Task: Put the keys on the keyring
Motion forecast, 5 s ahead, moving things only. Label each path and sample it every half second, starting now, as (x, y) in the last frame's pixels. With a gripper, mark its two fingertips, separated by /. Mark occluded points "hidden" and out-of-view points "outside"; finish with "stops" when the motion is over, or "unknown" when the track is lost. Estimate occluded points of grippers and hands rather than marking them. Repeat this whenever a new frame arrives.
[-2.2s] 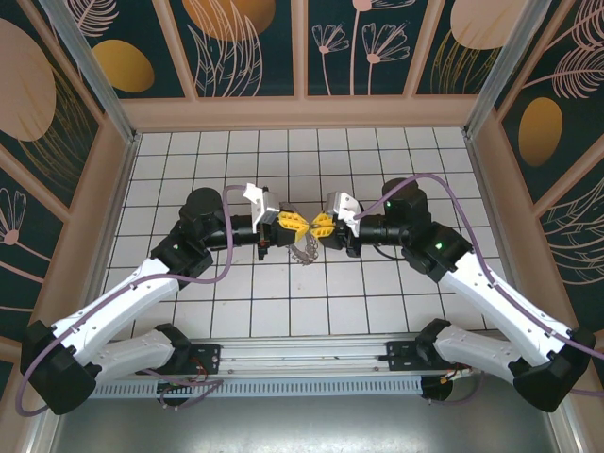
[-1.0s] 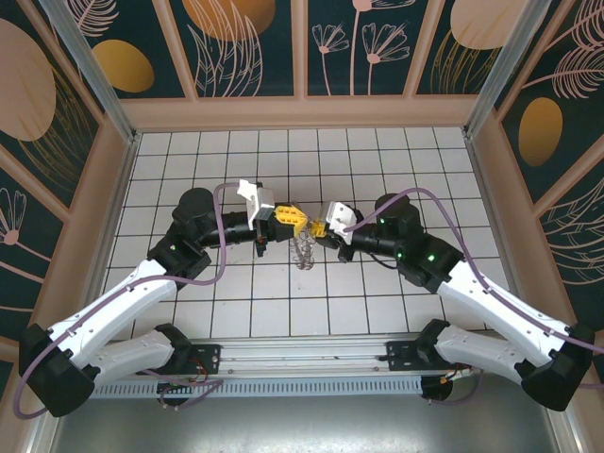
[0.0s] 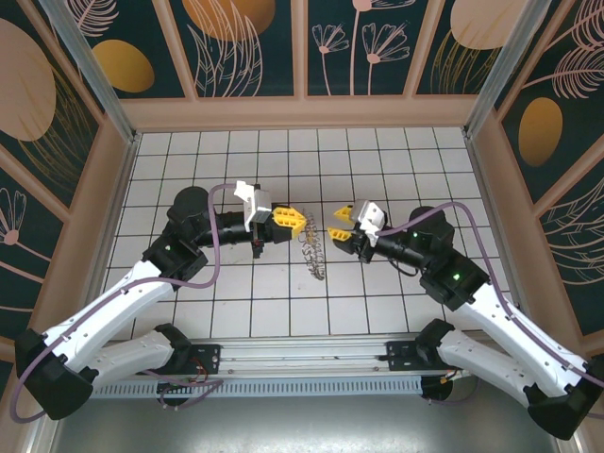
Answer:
key with yellow tag: (309, 235) (310, 240) (312, 238) (315, 237) (316, 233) (315, 227) stops
robot's right gripper: (328, 229)/(334, 216) (318, 237)/(321, 222) (313, 237)/(315, 222) (311, 232)/(312, 226) (310, 227)/(310, 227) (312, 217)/(312, 217) (310, 216)/(310, 216) (309, 216)/(309, 216) (312, 218)/(314, 212) (315, 220)/(316, 218) (317, 217)/(317, 217)

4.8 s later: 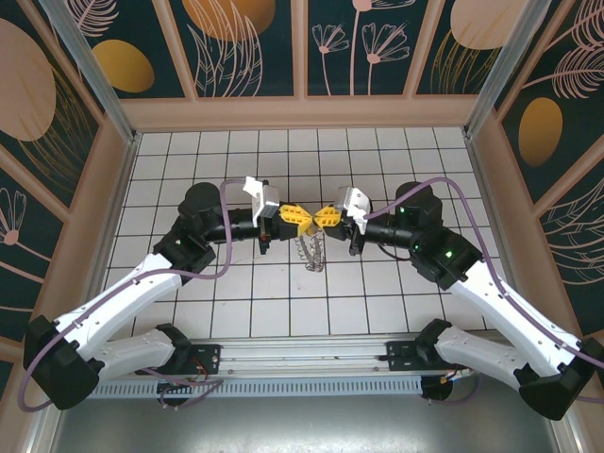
robot's right gripper: (316, 218)/(316, 218) (316, 214)/(316, 214) (314, 216)/(314, 216) (315, 214)/(315, 214) (317, 213)/(319, 210) (312, 216)/(314, 210) (310, 215)/(310, 215) (311, 216)/(311, 215) (321, 222)/(327, 208) (319, 219)/(323, 210) (316, 226)/(319, 215)

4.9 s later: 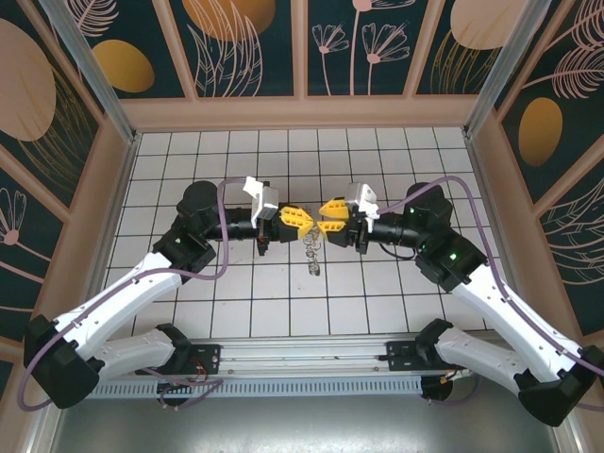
robot's left gripper: (313, 223)/(313, 223) (313, 227)/(313, 227) (313, 228)/(313, 228) (313, 223)/(313, 223) (313, 222)/(313, 222) (313, 222)/(313, 222) (313, 222)/(313, 222) (314, 221)/(314, 221) (310, 210)/(312, 220) (307, 216)/(309, 225) (307, 222)/(307, 224)
robot's right gripper: (317, 225)/(320, 213) (316, 231)/(318, 218) (316, 233)/(318, 222) (318, 238)/(319, 227) (317, 238)/(317, 227) (316, 232)/(318, 217) (313, 228)/(314, 219) (313, 226)/(313, 226) (314, 223)/(314, 223) (313, 220)/(313, 220) (309, 225)/(309, 225)

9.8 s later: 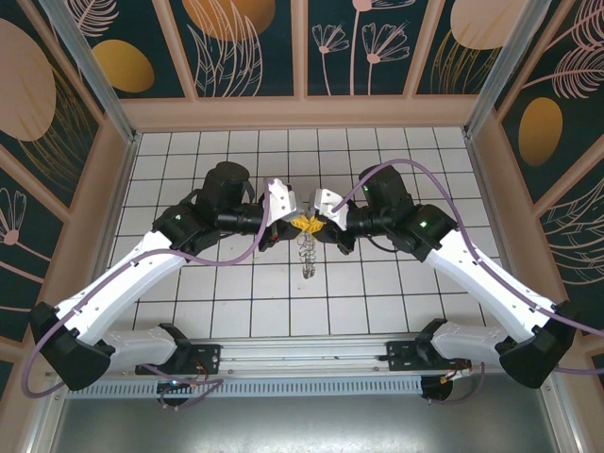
robot's right gripper: (307, 230)/(307, 230) (309, 227)/(309, 227) (311, 224)/(311, 223) stops

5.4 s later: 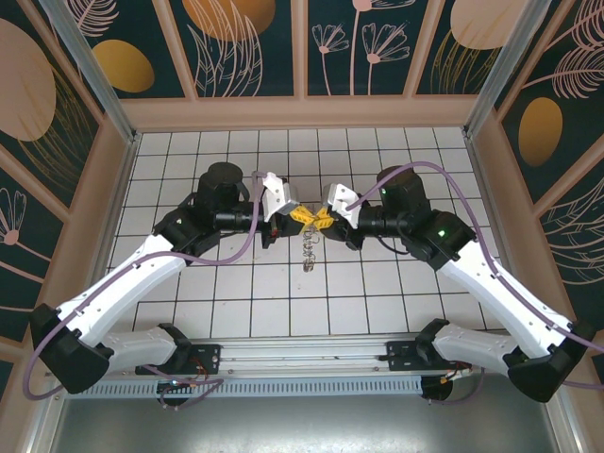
metal disc with keyrings: (310, 238) (308, 237) (310, 237) (311, 237) (313, 235) (315, 225) (312, 213) (293, 194) (321, 220) (325, 223) (325, 223)
key with yellow tag: (317, 227) (318, 226) (320, 225) (322, 222) (322, 215) (321, 202) (320, 192) (323, 192) (344, 240) (345, 247) (347, 245)
robot's left gripper: (313, 219)/(313, 219) (314, 217)/(314, 217) (314, 217)/(314, 217) (314, 218)/(314, 218) (311, 217)/(311, 217) (301, 217)/(309, 236) (276, 206)/(295, 226) (277, 204)/(297, 222) (281, 196)/(302, 216) (271, 186)/(300, 204) (200, 207)/(234, 202)
robot's right gripper: (315, 224)/(316, 220) (316, 223)/(318, 216) (316, 229)/(318, 219) (320, 217)/(320, 217) (319, 211)/(319, 211) (314, 206)/(314, 206) (314, 191)/(314, 191) (316, 186)/(316, 186) (342, 233)/(343, 232) (350, 224)/(367, 220) (397, 198)/(430, 201)

